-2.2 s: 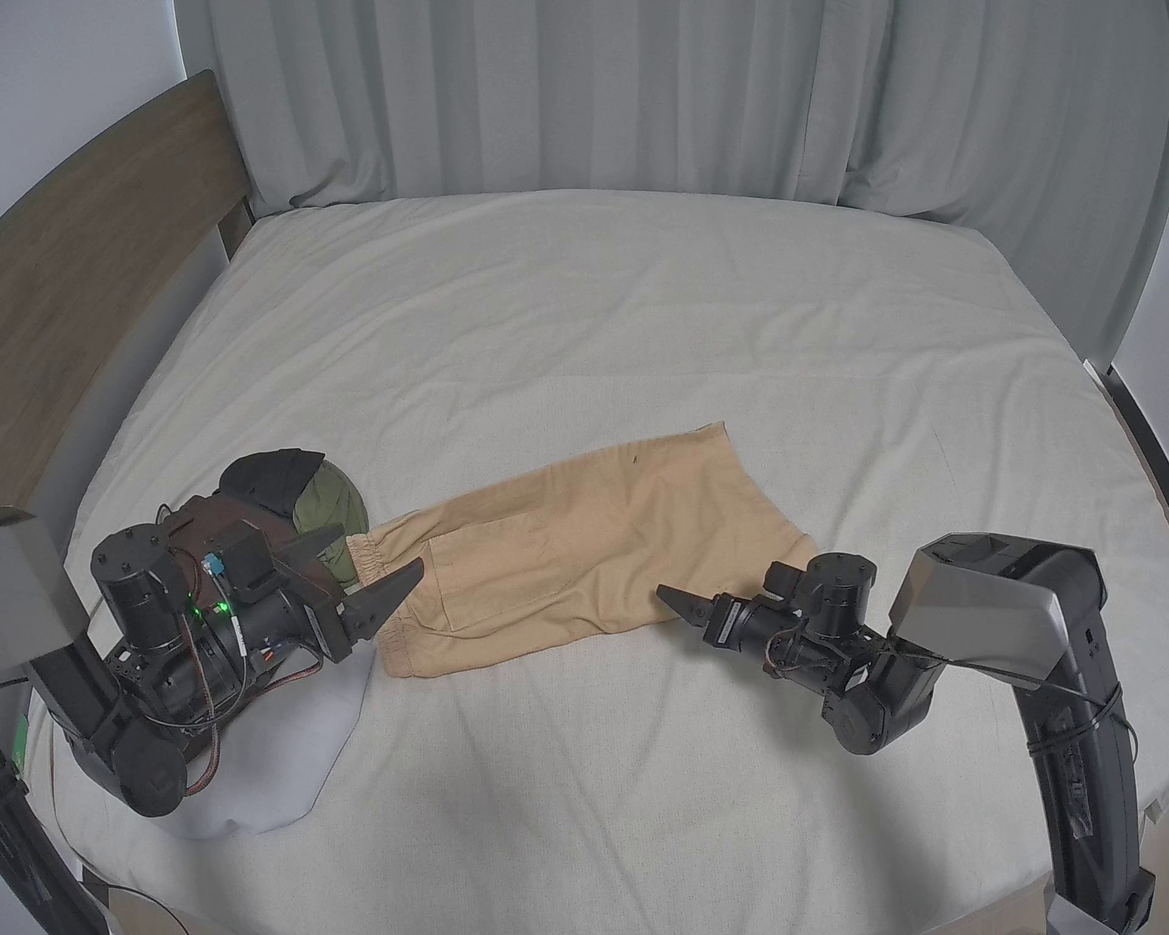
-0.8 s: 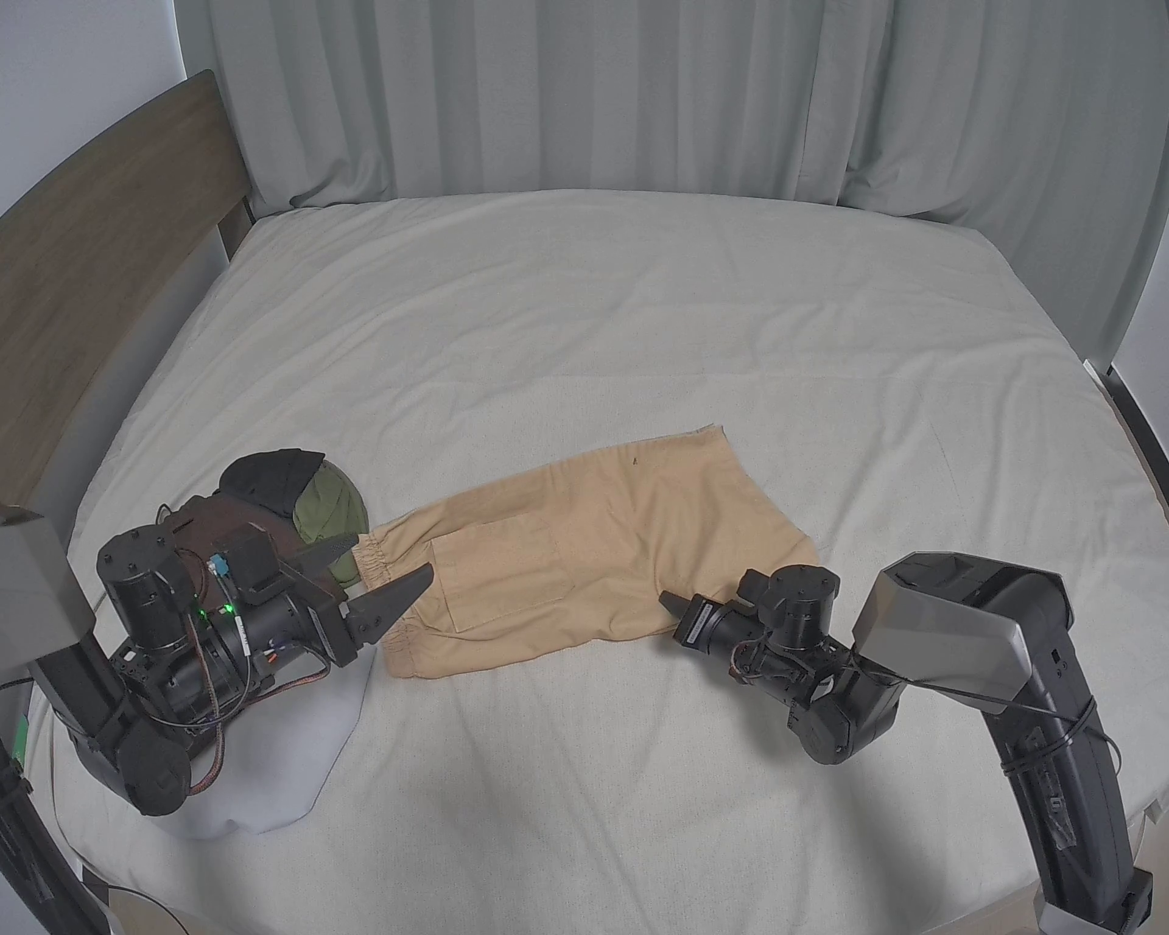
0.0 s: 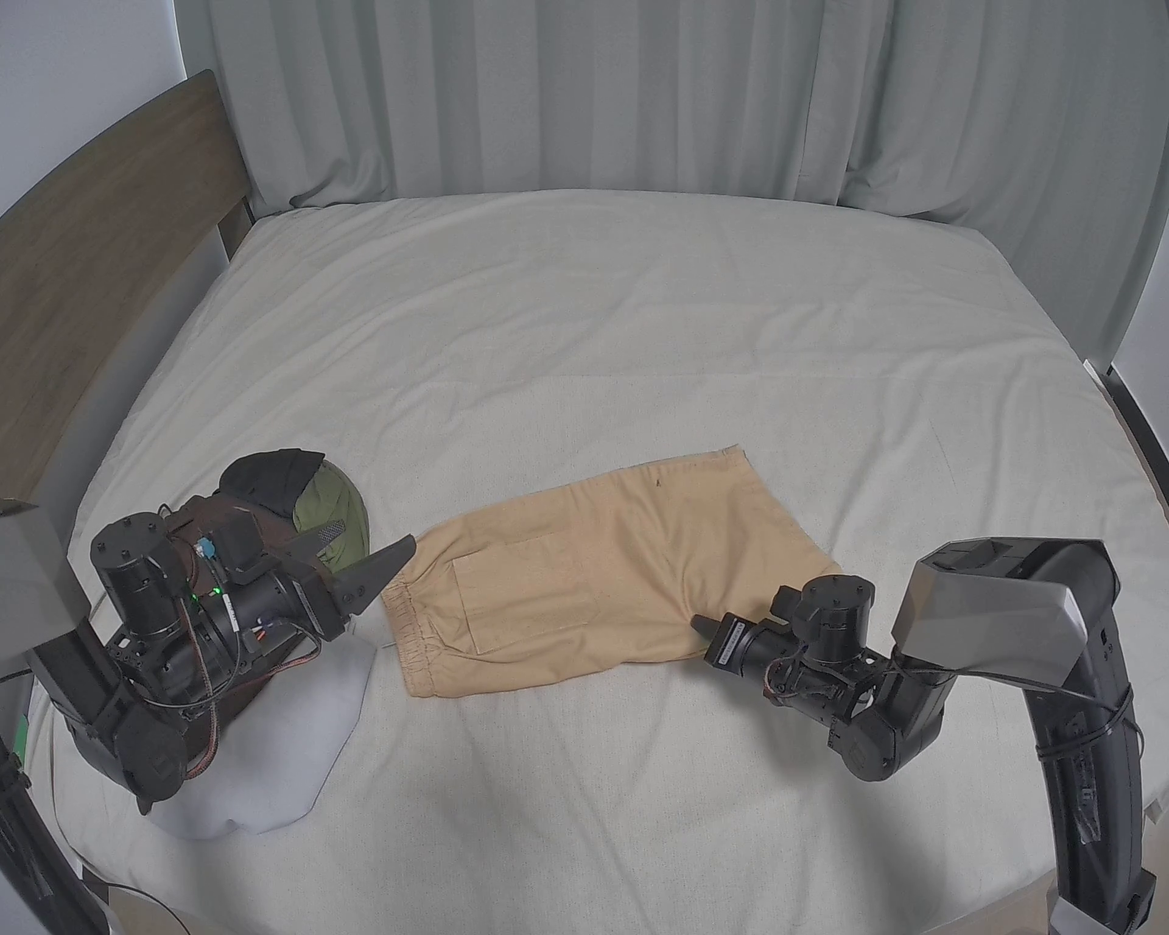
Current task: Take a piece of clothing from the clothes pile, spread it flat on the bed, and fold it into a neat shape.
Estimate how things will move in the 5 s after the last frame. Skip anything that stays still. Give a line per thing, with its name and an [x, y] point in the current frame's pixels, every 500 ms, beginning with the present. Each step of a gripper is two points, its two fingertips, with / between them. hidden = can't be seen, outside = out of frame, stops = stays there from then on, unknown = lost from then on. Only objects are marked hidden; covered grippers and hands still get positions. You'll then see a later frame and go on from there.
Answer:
tan shorts: [614, 572] [638, 606] [647, 619] [656, 630] [664, 642] stops
robot's left gripper: [344, 528]/[411, 546] [338, 529]/[404, 546] [337, 533]/[402, 550] [336, 527]/[401, 544] [340, 522]/[403, 543] [351, 527]/[409, 541] [363, 527]/[420, 544] [375, 554]/[428, 561] [391, 589]/[440, 584] [393, 602]/[442, 595] [403, 629]/[452, 620]
robot's right gripper: [698, 615]/[701, 617] [726, 654]/[730, 655] [750, 699]/[754, 700] [710, 733]/[775, 741] [675, 769]/[744, 761] [664, 717]/[730, 705] [730, 624]/[779, 615] [734, 631]/[783, 622] [729, 644]/[779, 634] stops

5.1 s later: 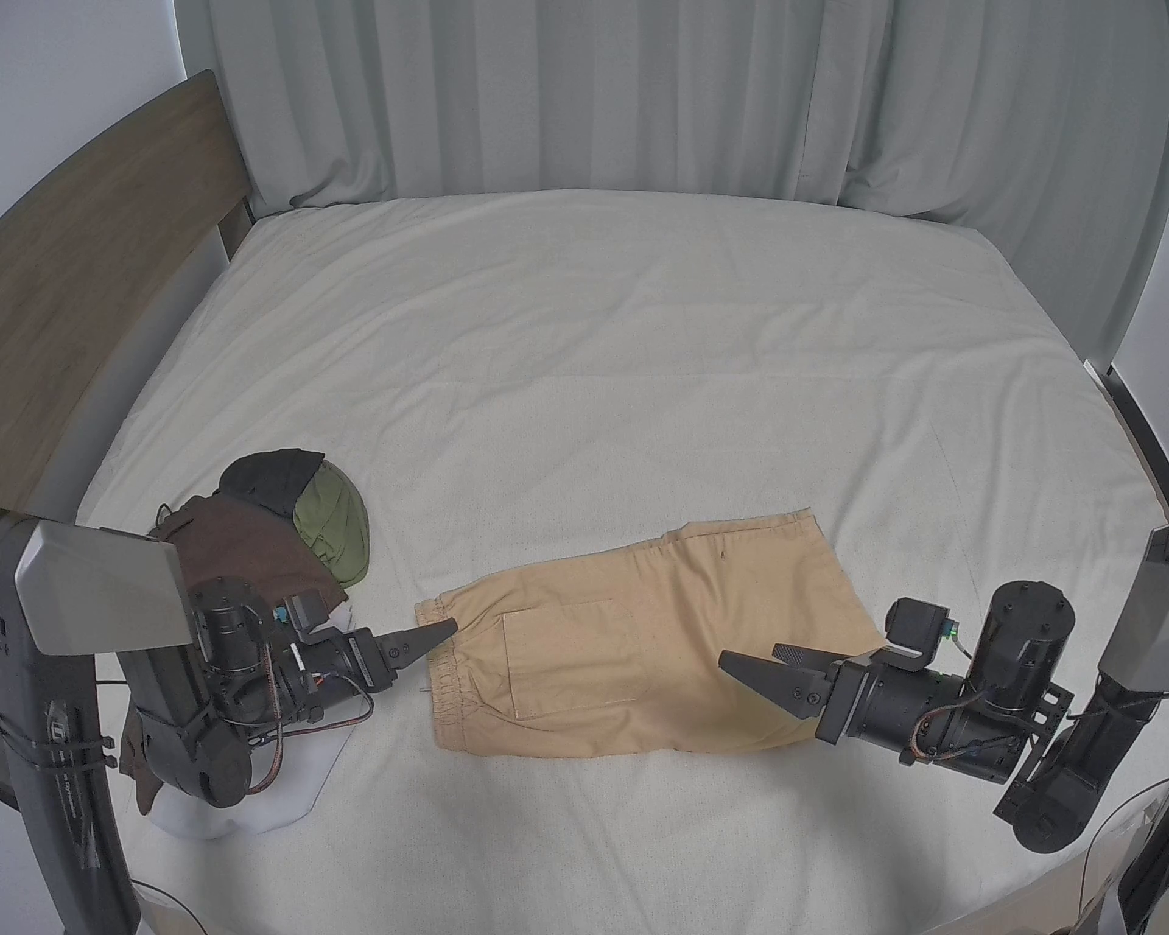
tan shorts: [665, 643] [665, 643] [665, 643] [665, 643] [662, 644] [651, 648] [635, 653] [603, 660] [575, 666] [559, 669] [557, 669]
robot's left gripper: [404, 636]/[453, 627] [406, 653]/[453, 642] [434, 675]/[483, 659] [465, 671]/[516, 649] [476, 674]/[496, 666] [480, 689]/[487, 686] [454, 683]/[460, 680] [420, 677]/[425, 674] [388, 669]/[393, 666] [365, 672]/[370, 669] [377, 658]/[381, 656]
robot's right gripper: [724, 654]/[777, 645] [722, 659]/[775, 651] [726, 657]/[779, 650] [729, 658]/[781, 652] [729, 661]/[781, 653] [728, 662]/[781, 655] [724, 668]/[777, 659] [720, 674]/[773, 665] [719, 676]/[773, 667] stops

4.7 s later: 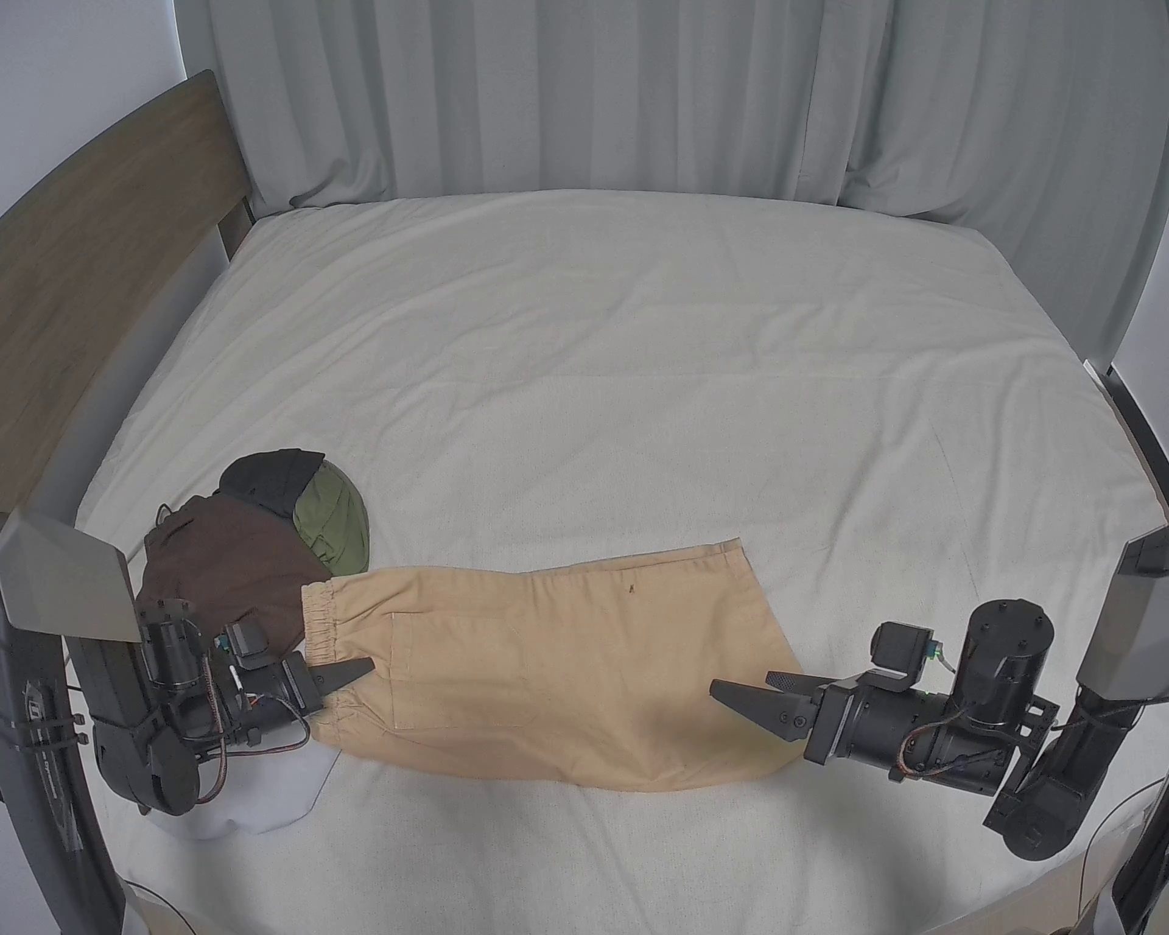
tan shorts: [555, 670] [559, 668] [568, 667] [581, 665] [590, 661] [599, 660] [608, 657] [622, 656] [633, 656] [643, 654] [657, 654]
robot's left gripper: [367, 668]/[371, 665] [383, 654]/[387, 652] [407, 647]/[412, 645] [429, 635]/[435, 634] [451, 624]/[457, 622] [466, 615]/[472, 613] [486, 606]/[492, 604] [517, 597]/[523, 595] [541, 604]/[548, 602] [562, 600]/[568, 598] [595, 595]/[601, 592]
robot's right gripper: [715, 683]/[769, 673] [715, 682]/[770, 672] [715, 681]/[770, 672] [715, 681]/[770, 672] [717, 679]/[771, 670] [718, 678]/[772, 669] [720, 676]/[773, 667] [722, 672]/[775, 664] [724, 669]/[777, 661] [725, 663]/[778, 656] [736, 643]/[787, 639]

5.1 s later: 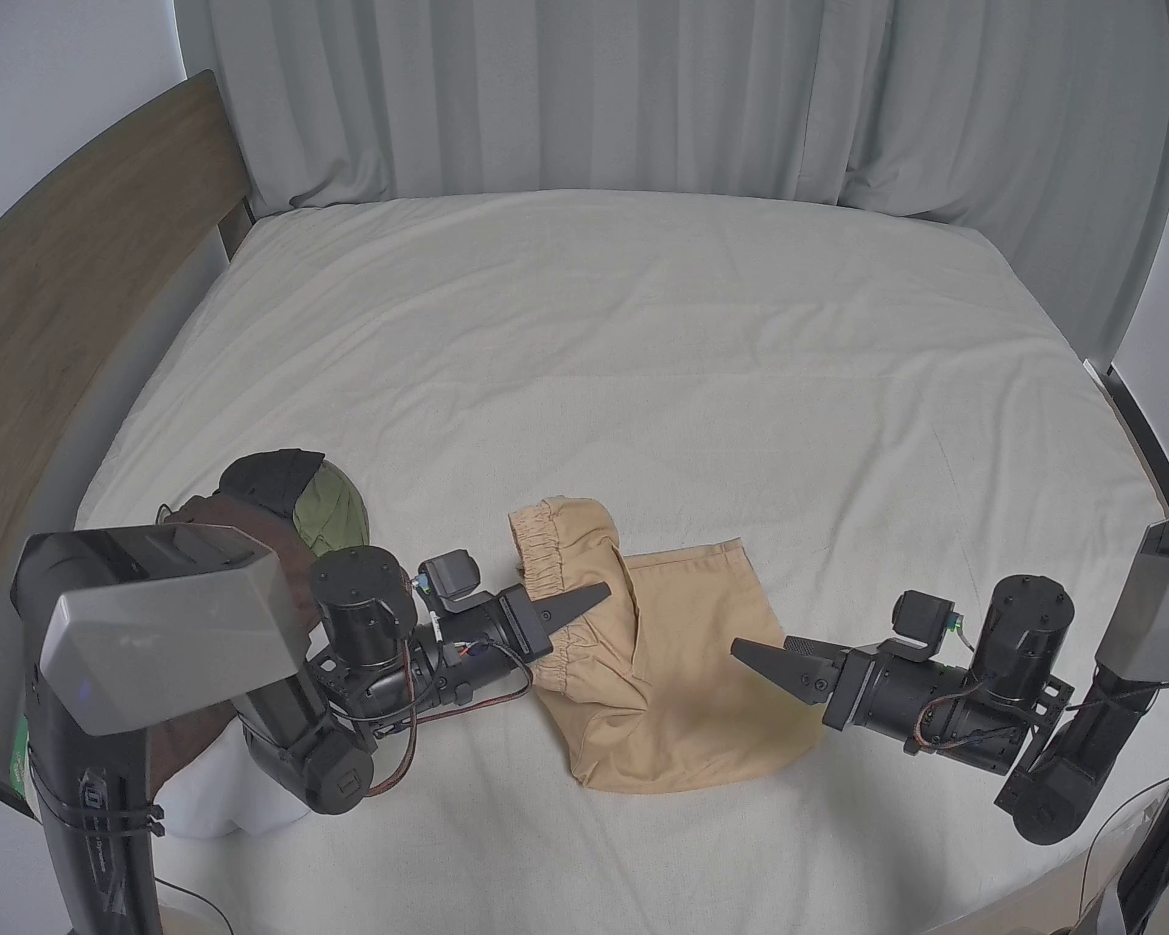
tan shorts: [659, 654] [669, 655] [680, 656] [683, 663] [687, 670] [692, 669] stops
robot's left gripper: [600, 595]/[606, 592] [627, 594]/[633, 590] [674, 602]/[679, 598] [694, 628]/[699, 624] [673, 647]/[715, 614] [636, 623]/[687, 600] [516, 539]/[588, 574] [424, 495]/[496, 542] stops
robot's right gripper: [737, 642]/[788, 638] [746, 621]/[796, 620] [760, 592]/[808, 595] [762, 586]/[809, 590] [759, 592]/[807, 595] [740, 623]/[791, 627] [726, 656]/[779, 669] [718, 737]/[775, 746] [732, 608]/[781, 637] [743, 589]/[791, 622] [748, 596]/[798, 625]

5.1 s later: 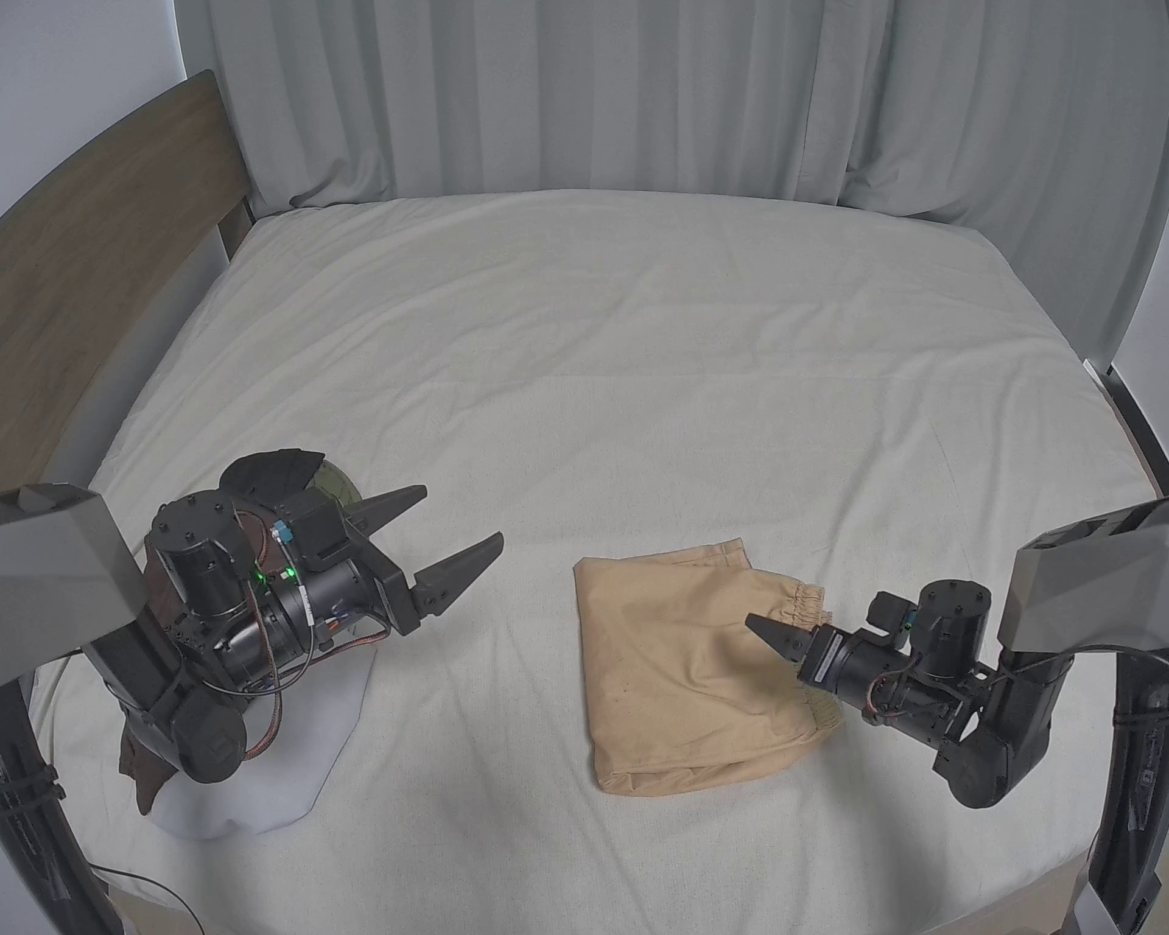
robot's right gripper: [751, 614]/[804, 635] [779, 682]/[838, 684] [777, 706]/[835, 709] [750, 699]/[804, 714] [750, 706]/[804, 721] [763, 721]/[793, 729] [773, 721]/[781, 723] [762, 702]/[769, 704] [762, 683]/[770, 685] [762, 673]/[770, 674] [764, 664]/[772, 666]

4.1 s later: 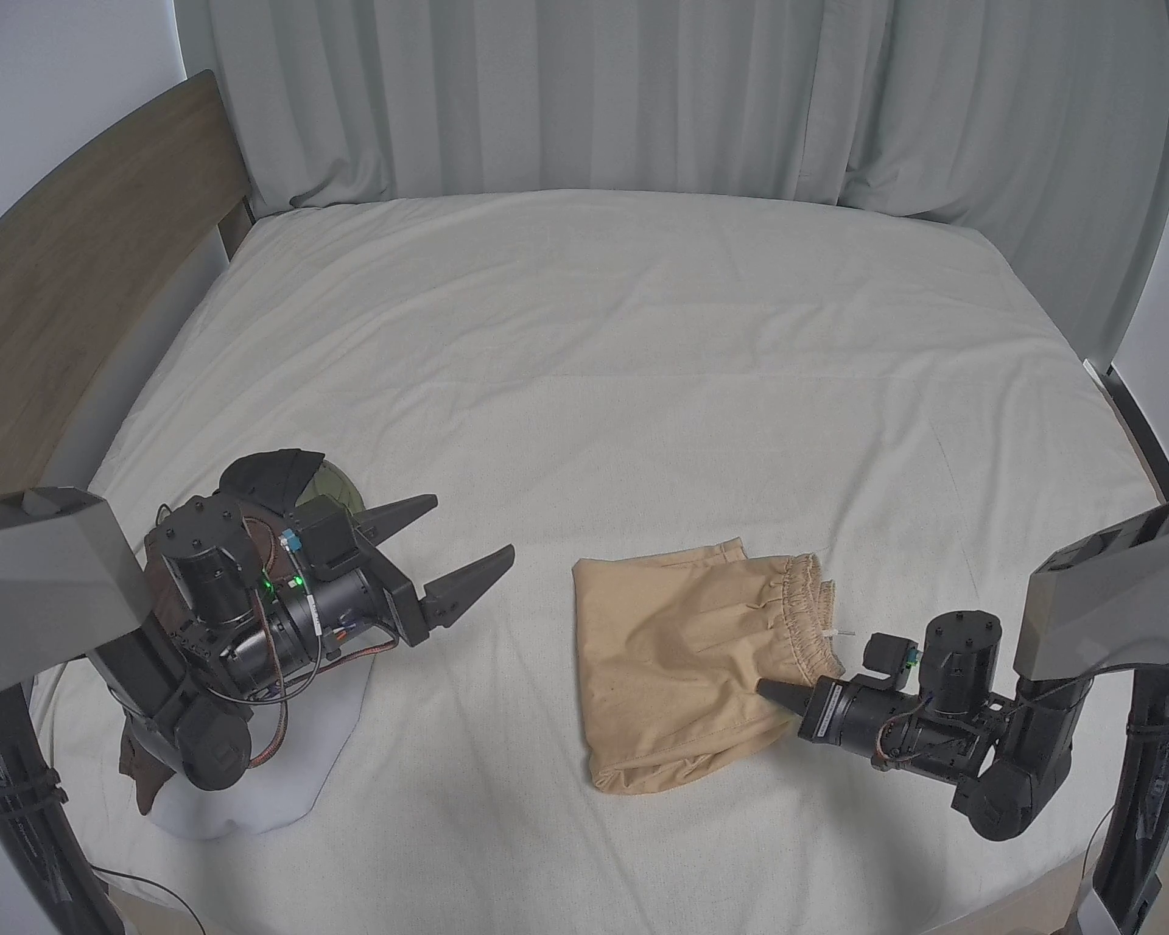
tan shorts: [696, 657] [698, 655] [700, 652] [700, 649] [695, 641] [689, 621] [684, 586] [682, 550] [680, 513] [682, 475] [681, 441]
robot's left gripper: [436, 504]/[509, 554] [436, 503]/[509, 554] [435, 504]/[509, 557] [434, 504]/[507, 556] [431, 503]/[505, 555] [418, 495]/[492, 544] [382, 465]/[460, 499] [371, 454]/[448, 484] stops
robot's right gripper: [762, 681]/[769, 682] [763, 671]/[770, 673] [764, 664]/[772, 665] [764, 653]/[771, 654] [754, 639]/[762, 641] [738, 596]/[745, 597] [725, 539]/[731, 541] [716, 494]/[723, 497] [715, 444]/[722, 447] [722, 391]/[728, 396] [710, 377]/[717, 382]

